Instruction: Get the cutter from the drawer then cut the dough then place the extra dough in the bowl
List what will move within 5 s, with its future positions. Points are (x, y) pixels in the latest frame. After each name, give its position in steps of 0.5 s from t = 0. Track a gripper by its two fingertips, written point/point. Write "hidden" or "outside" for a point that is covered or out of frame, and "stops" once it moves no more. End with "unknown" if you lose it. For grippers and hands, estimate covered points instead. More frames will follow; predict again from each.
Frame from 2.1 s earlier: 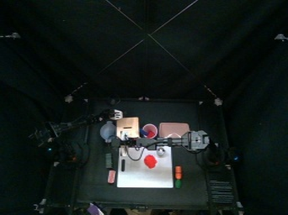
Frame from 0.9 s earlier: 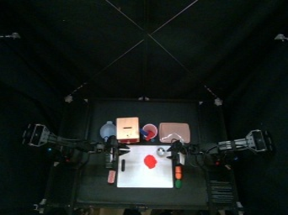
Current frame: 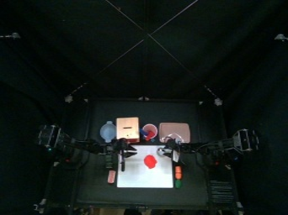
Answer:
round metal cutter: (161, 152) (158, 151) (156, 153) (154, 156) (151, 160) stops
left gripper: (137, 150)/(137, 153) (137, 150)/(137, 153) (137, 151)/(137, 153) (137, 151)/(137, 154) (137, 151)/(137, 154) (137, 151)/(137, 154) (138, 149)/(139, 160) (144, 153)/(144, 164) (147, 155)/(146, 164) stops
right gripper: (160, 149)/(159, 154) (160, 150)/(159, 153) (158, 153)/(158, 154) (156, 156)/(155, 158) (153, 160)/(153, 162) (153, 158)/(153, 165) (161, 156)/(161, 163) (156, 158)/(156, 165) (154, 158)/(154, 165) stops

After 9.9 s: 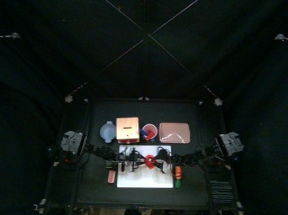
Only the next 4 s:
right gripper: (152, 161)/(153, 163) (151, 159)/(152, 163) (153, 159)/(153, 162) (153, 159)/(153, 162) (153, 159)/(153, 163) (154, 160)/(154, 162) (154, 158)/(154, 160) (154, 155)/(154, 158) (154, 154)/(154, 156)

